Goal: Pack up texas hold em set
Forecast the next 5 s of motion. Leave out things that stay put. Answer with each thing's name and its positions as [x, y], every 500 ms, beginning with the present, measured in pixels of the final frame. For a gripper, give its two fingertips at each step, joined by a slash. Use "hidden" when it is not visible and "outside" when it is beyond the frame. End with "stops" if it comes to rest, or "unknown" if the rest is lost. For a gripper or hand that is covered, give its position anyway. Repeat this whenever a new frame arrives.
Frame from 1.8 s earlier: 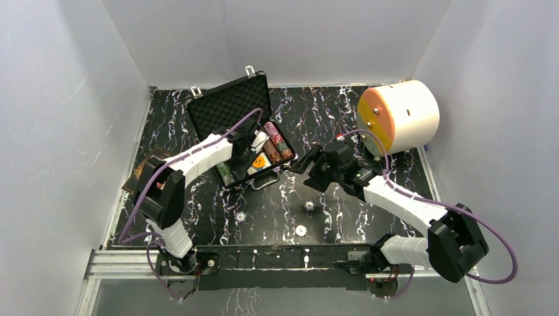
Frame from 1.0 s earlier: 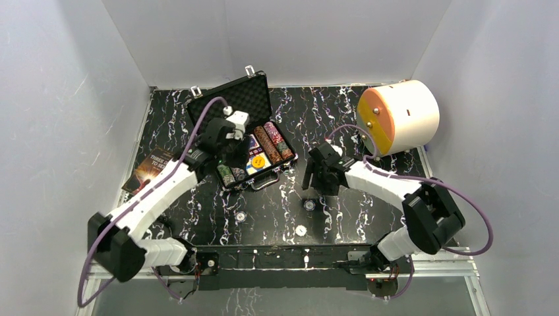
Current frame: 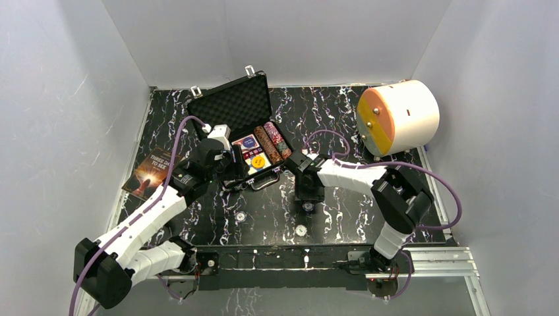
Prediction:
dark-rimmed poker chip: [308, 207] [309, 208] [305, 204] [294, 193] hidden hidden hidden hidden hidden hidden hidden
robot's left gripper: [236, 167]/[249, 167] [237, 170]/[250, 170] [239, 172]/[256, 172] [257, 185]/[269, 184] [275, 197]/[284, 198] [284, 189]/[288, 190] [280, 186]/[280, 186] [254, 165]/[254, 165] [241, 175]/[241, 175] [239, 176]/[240, 178] [237, 151]/[244, 158]
robot's right gripper: [301, 202]/[314, 202] [304, 205]/[318, 205] [306, 204]/[317, 205] [304, 196]/[314, 198] [289, 190]/[298, 194] [281, 183]/[290, 189] [280, 176]/[293, 185] [291, 168]/[304, 176] [293, 172]/[305, 180] [293, 174]/[305, 181] [291, 178]/[304, 185]

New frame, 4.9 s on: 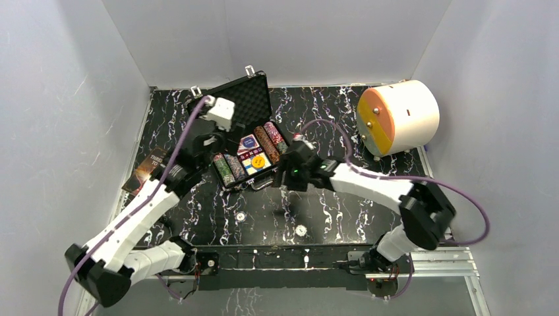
purple-rimmed poker chip: [240, 216] [240, 216] [240, 216] [244, 216] [265, 212] [276, 199] [281, 191] [277, 189] [272, 188] hidden hidden
robot's left gripper: [210, 124]/[236, 134] [176, 119]/[208, 118] [174, 122]/[207, 120] [178, 123]/[209, 122] [200, 145]/[228, 145] [238, 183]/[257, 185] [261, 196]/[271, 196] [268, 189]/[271, 188] [269, 188]/[269, 188] [265, 173]/[265, 173] [249, 173]/[249, 173]
robot's right gripper: [272, 185]/[287, 188] [234, 210]/[250, 203] [234, 217]/[248, 208] [236, 217]/[246, 211] [268, 205]/[278, 202] [281, 190]/[291, 192] [272, 184]/[282, 188] [267, 183]/[276, 187] [267, 182]/[276, 186] [271, 166]/[288, 173] [279, 175]/[295, 182]

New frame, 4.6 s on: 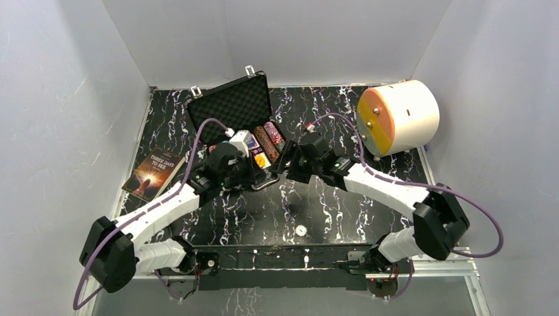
robot's left gripper: [266, 175]/[266, 175] [253, 171]/[253, 171] [241, 175]/[241, 175] [240, 172]/[242, 174] [240, 165]/[245, 169] [240, 156]/[255, 163] [240, 156]/[256, 163] [240, 157]/[256, 164] [240, 157]/[257, 164] [243, 171]/[264, 177] [248, 186]/[266, 186]
robot's right gripper: [270, 169]/[286, 176] [278, 174]/[294, 181] [279, 176]/[295, 183] [279, 175]/[295, 182] [281, 179]/[297, 185] [294, 218]/[314, 217] [295, 238]/[315, 234] [296, 229]/[312, 226] [297, 232]/[310, 230] [298, 224]/[308, 224] [293, 214]/[310, 214]

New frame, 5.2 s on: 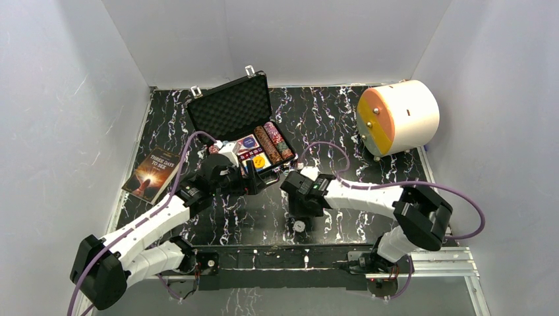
white poker chip: [299, 226] [296, 216] [293, 205] [290, 195] hidden hidden hidden hidden hidden hidden hidden
robot's left gripper: [248, 185]/[266, 185] [241, 186]/[260, 183] [241, 186]/[260, 183] [253, 187]/[269, 186] [265, 198]/[275, 197] [277, 190]/[282, 190] [279, 188]/[279, 188] [269, 181]/[269, 181] [245, 181]/[245, 181] [234, 180]/[234, 180] [232, 181]/[232, 181]
robot's right gripper: [293, 215]/[310, 215] [293, 226]/[309, 224] [296, 226]/[307, 224] [292, 206]/[303, 207] [283, 189]/[293, 192] [277, 186]/[285, 191] [276, 183]/[285, 188] [276, 173]/[291, 180] [286, 179]/[300, 185] stops

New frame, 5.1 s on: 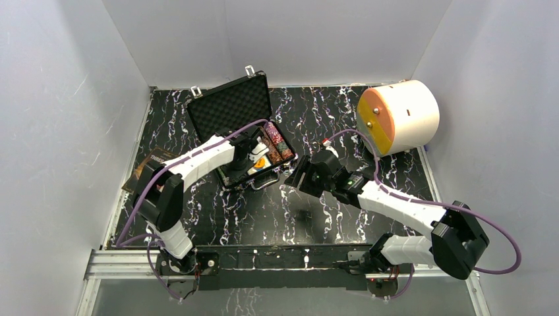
black poker case: [242, 132] [242, 132] [242, 132] [242, 132] [242, 132] [247, 144] [250, 153] stops
robot's left gripper: [229, 178]/[231, 181] [229, 171]/[233, 175] [208, 106]/[236, 117] [212, 71]/[237, 80] [222, 84]/[242, 91] [232, 102]/[247, 107] [241, 122]/[254, 128] [241, 160]/[251, 161] [238, 172]/[244, 172] stops
robot's right gripper: [286, 181]/[300, 187] [286, 181]/[300, 188] [290, 176]/[305, 182] [291, 177]/[309, 182] [289, 180]/[306, 184] [289, 179]/[306, 184] [292, 177]/[308, 182] [292, 160]/[302, 161] [287, 163]/[295, 163] [292, 166]/[295, 166] [290, 168]/[293, 168]

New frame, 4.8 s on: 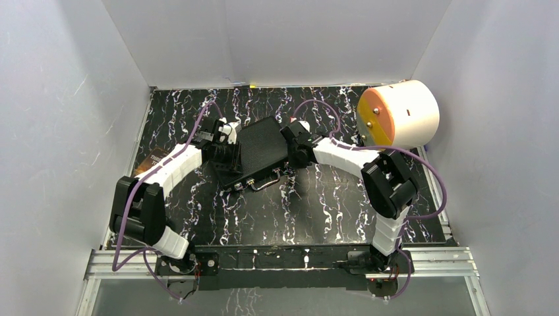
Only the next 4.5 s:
robot's left gripper: [239, 171]/[244, 172] [239, 171]/[244, 171] [221, 165]/[226, 165] [222, 168]/[224, 168] [222, 168]/[224, 168] [223, 168]/[224, 168] [223, 168]/[225, 169] [224, 168]/[226, 169] [219, 157]/[229, 158] [180, 142]/[209, 144]
robot's right gripper: [292, 167]/[294, 167] [290, 168]/[294, 168] [262, 178]/[271, 176] [240, 188]/[247, 186] [238, 189]/[247, 187] [237, 188]/[244, 187] [242, 194]/[247, 193] [244, 190]/[251, 189] [284, 175]/[296, 174] [344, 158]/[372, 161]

